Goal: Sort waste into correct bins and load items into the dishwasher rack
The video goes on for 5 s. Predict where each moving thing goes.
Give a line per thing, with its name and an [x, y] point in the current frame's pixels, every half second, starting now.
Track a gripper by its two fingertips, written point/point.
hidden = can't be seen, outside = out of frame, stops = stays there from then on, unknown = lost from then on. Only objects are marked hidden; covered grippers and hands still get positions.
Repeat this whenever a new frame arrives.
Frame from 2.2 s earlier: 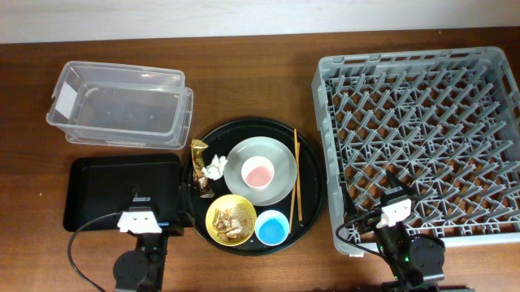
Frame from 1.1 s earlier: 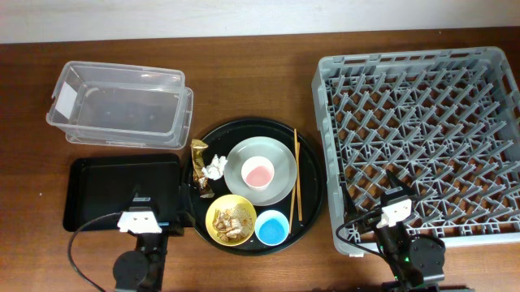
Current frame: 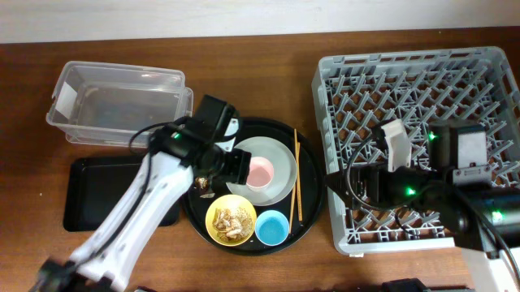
pink cup: [258, 173] [269, 157] [279, 140] [282, 146] [323, 166] [373, 191] [390, 199] [385, 196] stops
blue cup: [271, 228] [271, 228] [271, 228] [271, 228] [271, 228] [271, 228] [271, 228] [271, 228] [285, 175] [300, 152] [340, 162]
robot's left gripper: [219, 164]/[248, 169] [243, 171]/[243, 171] [267, 137]/[267, 137] [281, 142]/[281, 142] [273, 137]/[280, 137] [262, 136]/[278, 138] [249, 161]/[274, 164] [250, 220]/[265, 225] [269, 193]/[269, 193] [293, 153]/[293, 153] [287, 146]/[298, 153]
robot's right gripper: [327, 178]/[359, 170] [328, 189]/[360, 180] [311, 174]/[328, 150] [291, 166]/[299, 147] [362, 167]/[379, 165] [399, 189]/[422, 200] [390, 173]/[427, 185] [395, 177]/[434, 188] [388, 178]/[427, 188] [310, 178]/[318, 152] [342, 169]/[356, 158]

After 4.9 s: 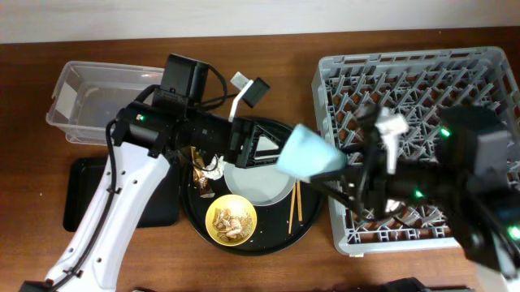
blue cup: [310, 156] [457, 187] [440, 196] hidden [433, 200] [433, 200] hidden hidden hidden [433, 200] [433, 200]
grey plate: [260, 171] [260, 171] [260, 171] [260, 171] [260, 171] [260, 171] [261, 171] [263, 170] [265, 169] [352, 117] [390, 114]
wooden chopstick: [297, 174] [297, 174] [297, 174] [297, 174] [297, 174] [330, 144] [350, 136] [349, 155] [348, 175] stops
robot's left gripper: [288, 146]/[297, 154] [286, 146]/[299, 154] [275, 143]/[295, 150] [122, 160]/[171, 147] [121, 163]/[170, 149] stops
robot's right gripper: [314, 177]/[323, 159] [450, 185]/[471, 201] [423, 167]/[452, 188] [296, 152]/[313, 151] [291, 147]/[301, 148] [310, 126]/[311, 126] [325, 122]/[342, 120] [281, 163]/[298, 160] [290, 164]/[290, 164] [387, 110]/[387, 110] [443, 109]/[443, 109]

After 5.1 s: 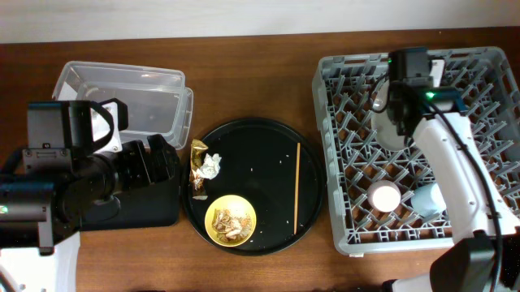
wooden chopstick: [297, 188] [297, 188] [317, 161] [338, 152] [344, 157] stops
crumpled white napkin: [209, 166] [209, 166] [210, 166] [210, 166] [210, 166] [210, 166] hidden hidden hidden [120, 120] [120, 120]
robot's left gripper: [125, 164]/[173, 149] [125, 165]/[173, 150] [125, 165]/[173, 151] [125, 164]/[173, 150] [174, 156]/[213, 154] [199, 153]/[226, 155] [216, 165]/[216, 165] [149, 113]/[182, 110] [190, 158]/[208, 159] [196, 165]/[205, 165] [207, 171]/[207, 171]
robot's right gripper: [431, 108]/[431, 108] [297, 166]/[314, 163] [297, 190]/[298, 190] [345, 137]/[358, 137] [358, 149]/[386, 140] [351, 161]/[399, 144] stops

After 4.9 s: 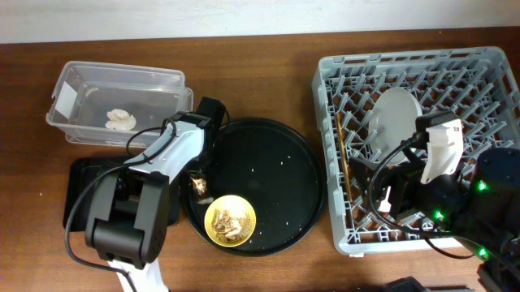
gold wrapper: [200, 174] [200, 178] [183, 146] [160, 106] hidden hidden [158, 109] stops
yellow bowl: [231, 220] [231, 220] [231, 220] [224, 214] [203, 196] [181, 178] [158, 160] [148, 157] [149, 157] [150, 158] [184, 157]
food scraps: [231, 223] [231, 223] [231, 223] [224, 217] [202, 200] [181, 183] [154, 171] [145, 189] [150, 191] stops
robot's left gripper: [203, 168]/[204, 168] [187, 157]/[204, 156] [192, 128]/[192, 128] [157, 109]/[188, 105] [240, 205]/[260, 211] [246, 231]/[246, 231] [166, 151]/[166, 151] [147, 153]/[147, 153] [149, 158]/[149, 158] [150, 156]/[150, 156] [171, 161]/[171, 161]

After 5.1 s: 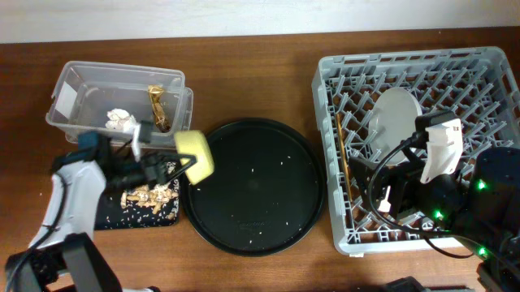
yellow bowl: [194, 157] [328, 117] [359, 127] [364, 130] [373, 123] [367, 125] [347, 121] stops
robot's left gripper: [195, 156]/[195, 156] [348, 112]/[348, 112] [380, 127]/[380, 127] [365, 124]/[367, 124] [378, 112]/[378, 112] [365, 109]/[365, 109] [329, 115]/[339, 104] [176, 137]/[226, 143] [96, 159]/[151, 149] [142, 186]/[185, 185] [141, 185]/[184, 184]

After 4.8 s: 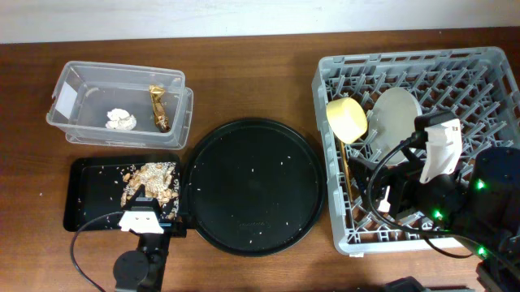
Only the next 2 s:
robot's right gripper: [350, 160]/[397, 144] [375, 160]/[430, 141] [361, 196]/[404, 184] [357, 182]/[400, 170] [357, 182]/[400, 170]

